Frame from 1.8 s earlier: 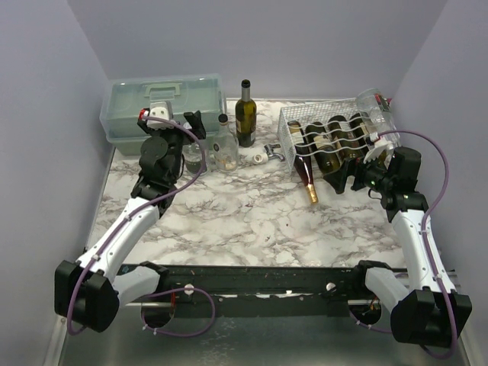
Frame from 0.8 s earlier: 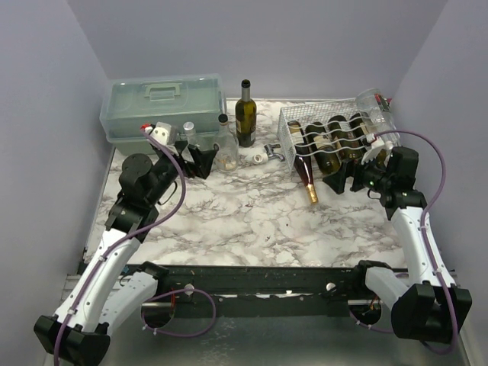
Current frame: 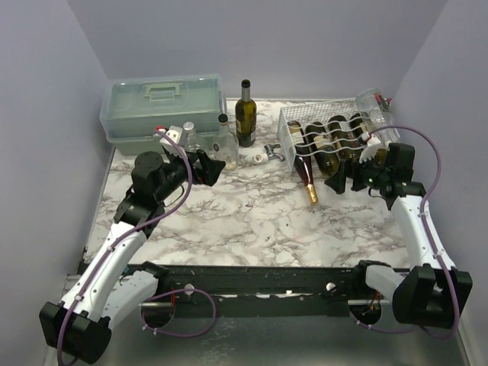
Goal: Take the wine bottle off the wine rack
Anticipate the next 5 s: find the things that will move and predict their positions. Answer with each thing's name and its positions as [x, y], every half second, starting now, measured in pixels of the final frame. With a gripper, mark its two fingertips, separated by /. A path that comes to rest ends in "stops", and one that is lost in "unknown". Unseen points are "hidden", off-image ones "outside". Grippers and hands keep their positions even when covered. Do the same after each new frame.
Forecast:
robot's right gripper: [326, 180]/[345, 174] [339, 151]/[362, 145] [356, 142]/[381, 139] [367, 137]/[393, 133] [370, 137]/[395, 134] [369, 141]/[393, 138] [370, 140]/[390, 138] [373, 141]/[386, 140] [376, 142]/[384, 141] stops

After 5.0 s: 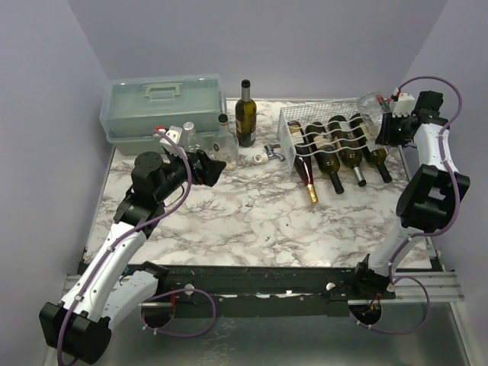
clear glass bottle with red label: [379, 120] [379, 117] [377, 115] [374, 113] [370, 111] [354, 110] [319, 125] [278, 160] [269, 189] [271, 197] [273, 201]
robot's right gripper: [377, 141]/[385, 141] [379, 139]/[387, 139] [378, 139]/[386, 138] [376, 140]/[383, 139] [376, 138]/[383, 135] [367, 138]/[374, 133] [339, 143]/[343, 134] [313, 163]/[313, 153] [301, 177]/[297, 169] [298, 177]/[292, 170] [298, 178]/[290, 172]

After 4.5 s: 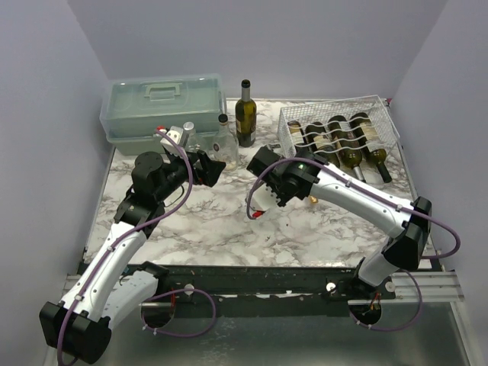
robot's right gripper: [298, 177]/[292, 170] [298, 177]/[290, 172] [297, 179]/[289, 173] [295, 184]/[287, 179] [294, 185]/[285, 179] [294, 187]/[280, 176] [296, 189]/[275, 171] [291, 194]/[270, 176] [289, 194]/[272, 170] [289, 184]/[283, 152] [308, 177]/[317, 144]

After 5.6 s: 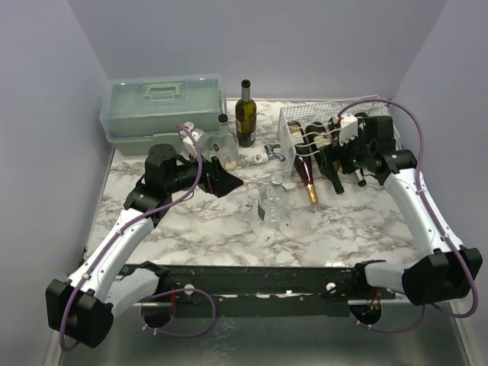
clear glass bottle with red label: [273, 201] [273, 201] [273, 201] [273, 201] [273, 201] [274, 201] [265, 201] [234, 195] [191, 189] [172, 181] [164, 170]
robot's left gripper: [227, 171]/[243, 181] [240, 182]/[260, 194] [252, 188]/[278, 197] [264, 181]/[291, 189] [267, 181]/[285, 187] [269, 181]/[279, 184] [258, 184]/[268, 187] [226, 177]/[236, 179] [184, 172]/[195, 171] [163, 168]/[173, 166] [153, 164]/[163, 161]
robot's right gripper: [320, 171]/[342, 157] [327, 162]/[346, 160] [326, 167]/[344, 164] stops

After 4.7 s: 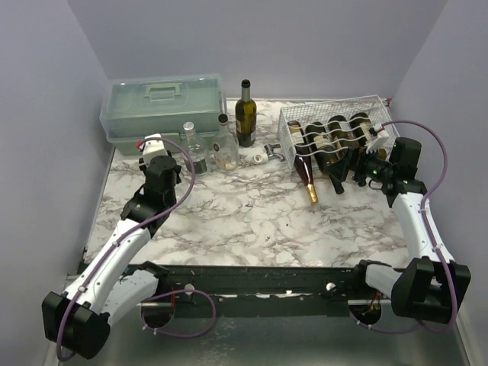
clear glass bottle with red label: [165, 178] [162, 165] [162, 158] stops
robot's left gripper: [158, 167]/[168, 164] [151, 157]/[161, 154] [148, 143]/[158, 141] [151, 136]/[160, 134] [151, 137]/[161, 135] [144, 126]/[160, 121] [126, 123]/[156, 112] [143, 134]/[173, 129] [182, 150]/[205, 154] [228, 166]/[247, 177] [229, 158]/[251, 171]

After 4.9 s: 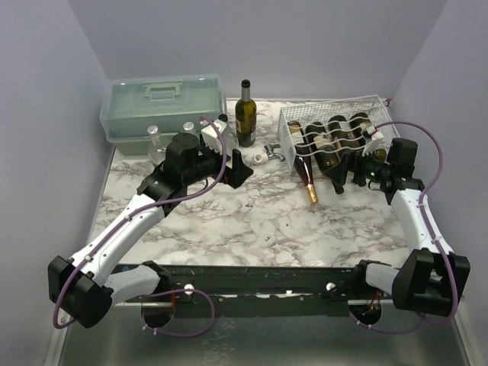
robot's right gripper: [325, 172]/[343, 166] [328, 173]/[345, 166] [330, 178]/[348, 171] [334, 176]/[353, 168] [328, 184]/[346, 176] [326, 182]/[342, 176] [325, 185]/[337, 181] [322, 185]/[333, 182] [328, 184]/[334, 183] [329, 185]/[335, 183] [333, 191]/[339, 189]

